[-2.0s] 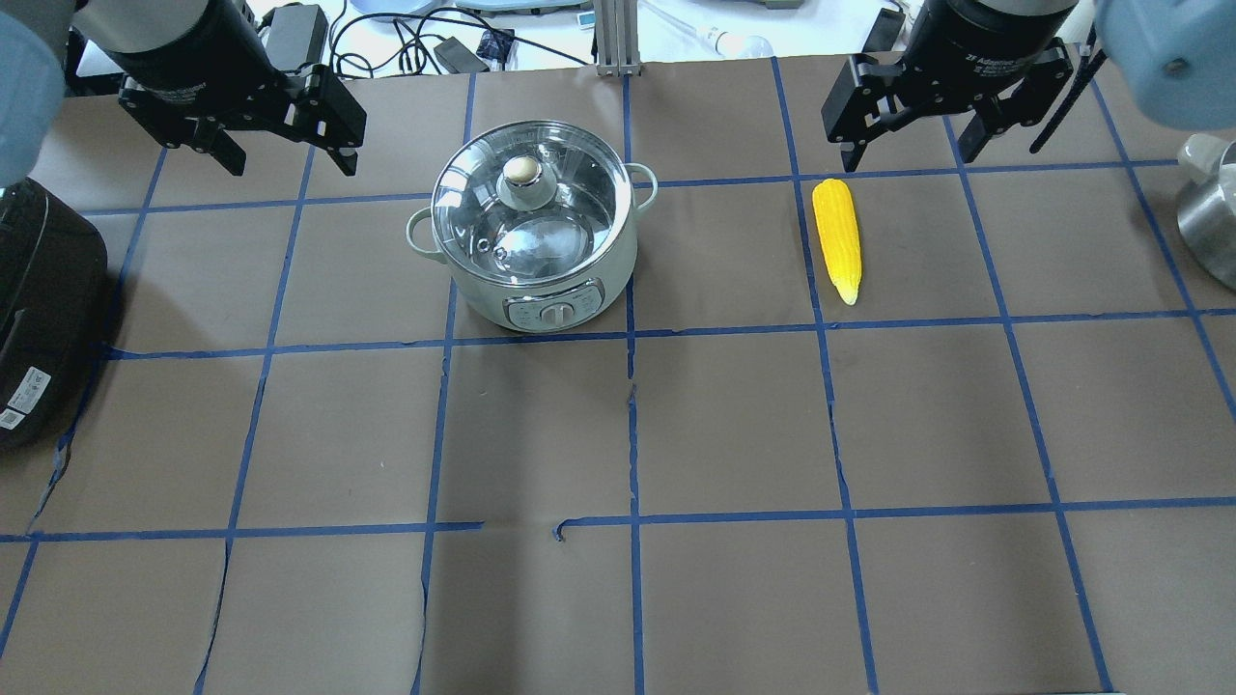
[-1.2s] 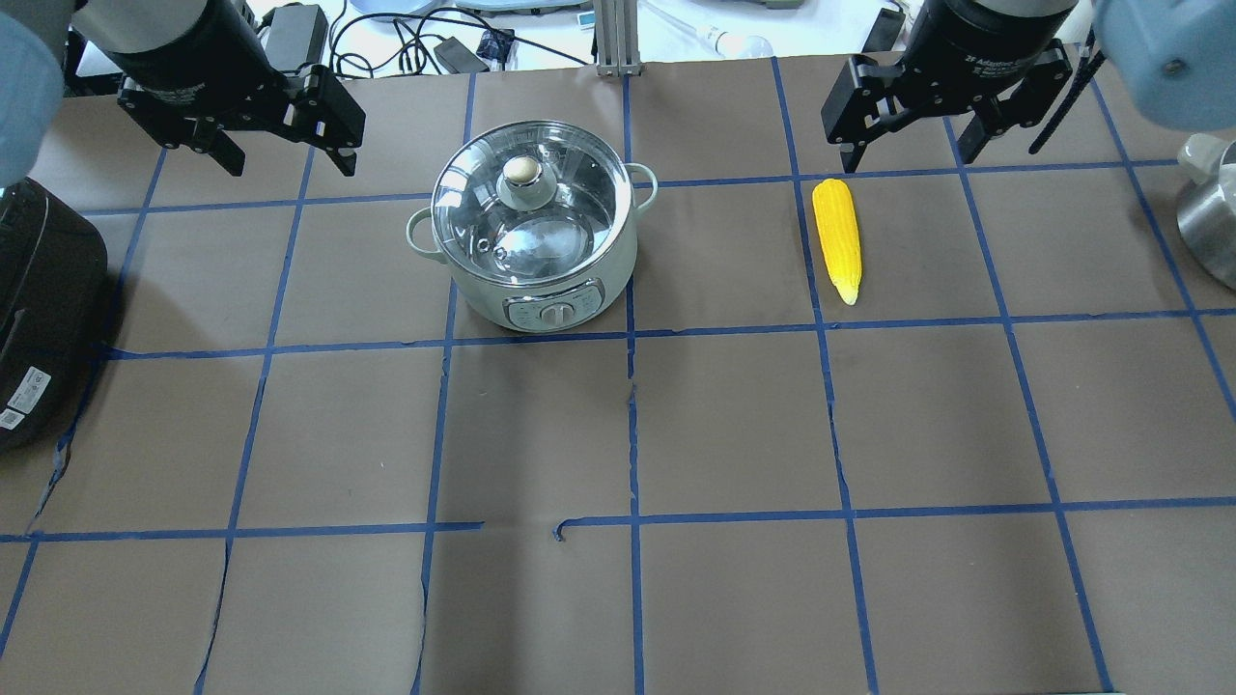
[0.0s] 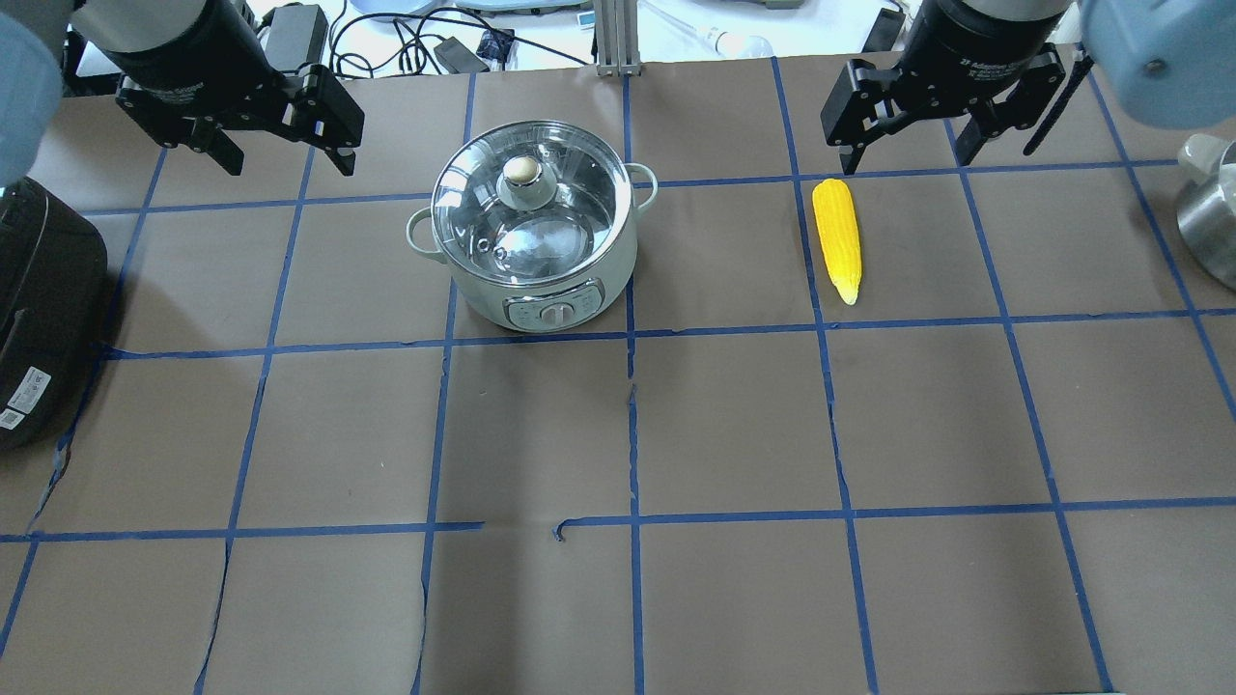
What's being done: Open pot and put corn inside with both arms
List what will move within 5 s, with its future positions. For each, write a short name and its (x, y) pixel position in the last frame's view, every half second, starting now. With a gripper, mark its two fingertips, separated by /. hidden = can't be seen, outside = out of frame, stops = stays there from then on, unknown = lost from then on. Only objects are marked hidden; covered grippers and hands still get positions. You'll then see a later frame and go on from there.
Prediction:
glass pot lid: (531, 201) (531, 201) (531, 201) (531, 201) (531, 201) (531, 201) (530, 201) (506, 180) (427, 165) (296, 176) (245, 252)
yellow corn cob: (838, 239) (838, 239) (838, 239) (838, 239) (838, 239) (838, 239) (838, 239) (838, 239) (837, 237) (834, 232) (785, 175)
robot's left gripper: (245, 167)/(348, 167) (243, 168)/(346, 167) (268, 171)/(365, 165) (369, 158)/(453, 145) (459, 156)/(536, 140) (482, 175)/(555, 164) (489, 181)/(553, 172) (497, 167)/(537, 162) (393, 134)/(434, 130) (267, 151)/(307, 151) (209, 228)/(246, 229)
robot's right gripper: (849, 166)/(954, 158) (851, 166)/(956, 158) (853, 162)/(958, 154) (882, 155)/(981, 146) (857, 176)/(938, 170) (826, 209)/(896, 206) (823, 218)/(889, 215) (816, 229)/(880, 228) (816, 233)/(871, 232) (820, 225)/(848, 224) (773, 165)/(798, 162)

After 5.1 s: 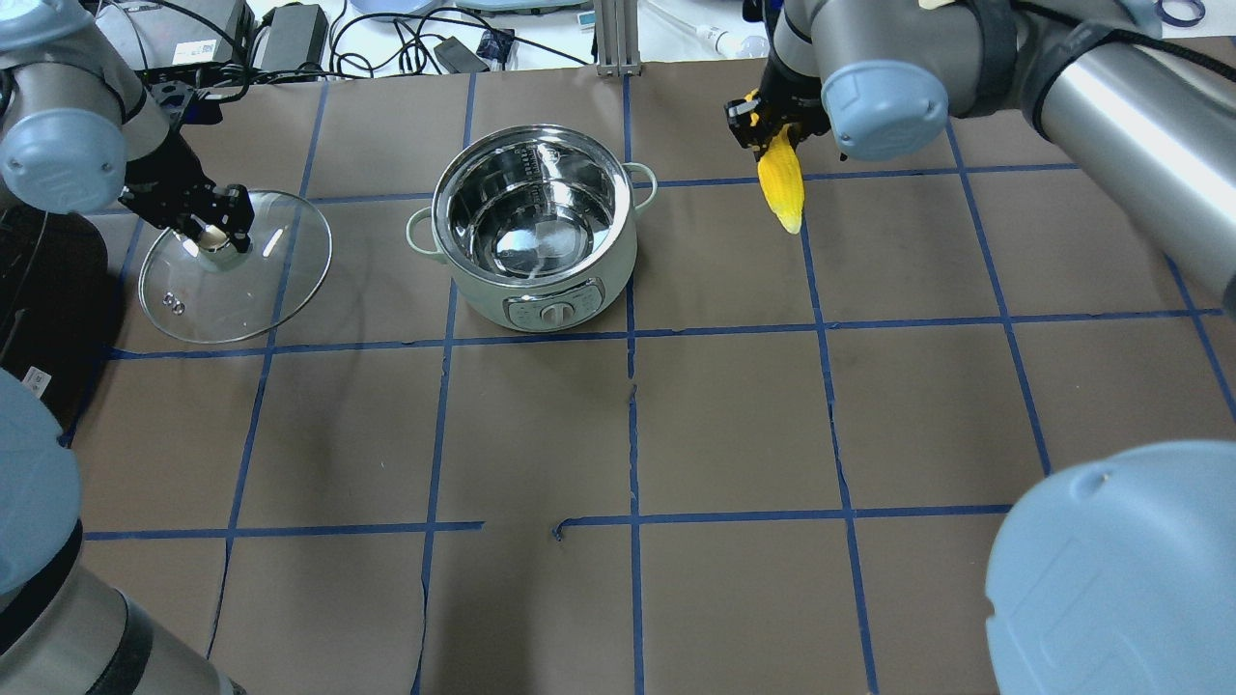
glass pot lid: (236, 266) (251, 314) (261, 327) stops
yellow corn cob: (776, 164) (642, 146) (551, 191) (528, 217) stops
robot's left gripper: (208, 244)/(243, 245) (223, 295)/(258, 297) (234, 310)/(269, 311) (207, 296)/(273, 299) (165, 243)/(241, 246) (202, 195)/(295, 191) (298, 193)/(397, 190) (329, 198)/(430, 199) stops
robot's right gripper: (757, 154)/(782, 150) (621, 126)/(649, 121) (523, 172)/(551, 170) (517, 197)/(542, 196) (517, 214)/(541, 213) (520, 229)/(545, 227) (514, 236)/(555, 234) (500, 214)/(569, 212) (560, 160)/(637, 156) (710, 107)/(799, 98) (826, 146)/(922, 134)

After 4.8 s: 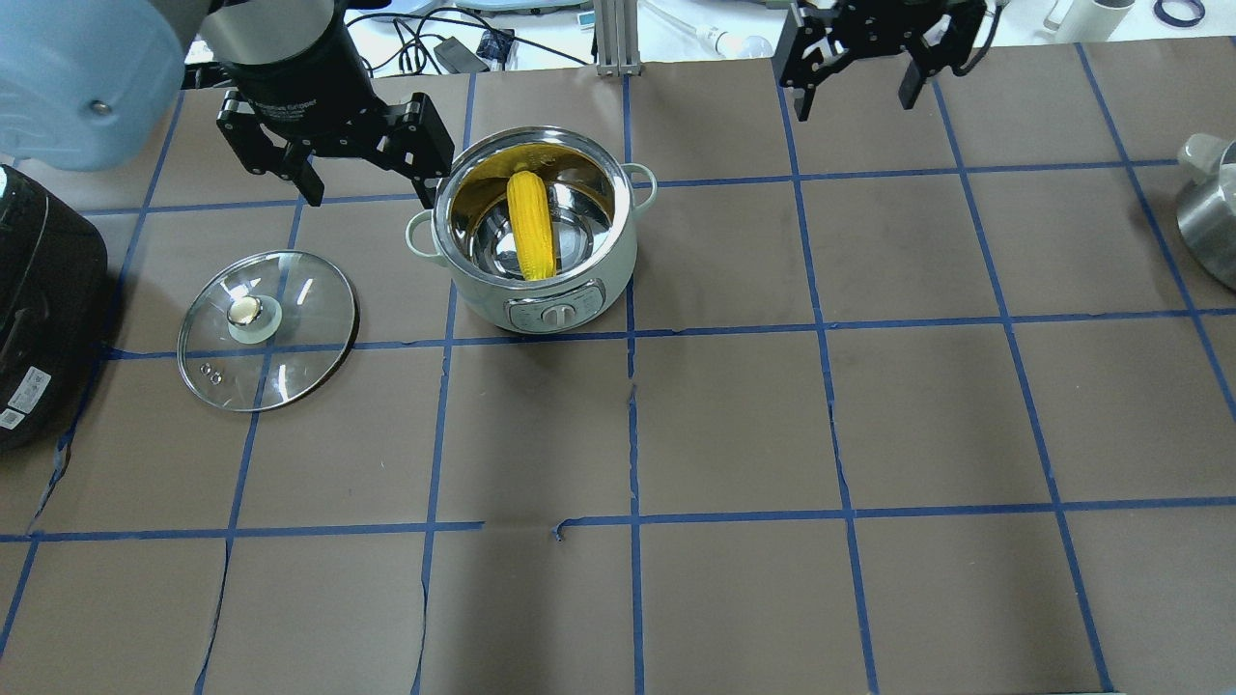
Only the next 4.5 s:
robot's right gripper: (805, 118)/(900, 107) (828, 158)/(923, 145) (821, 151)/(919, 138) (819, 153)/(917, 140) (822, 144)/(920, 131) (823, 143)/(921, 129) (823, 144)/(921, 131) (822, 146)/(920, 133) stops

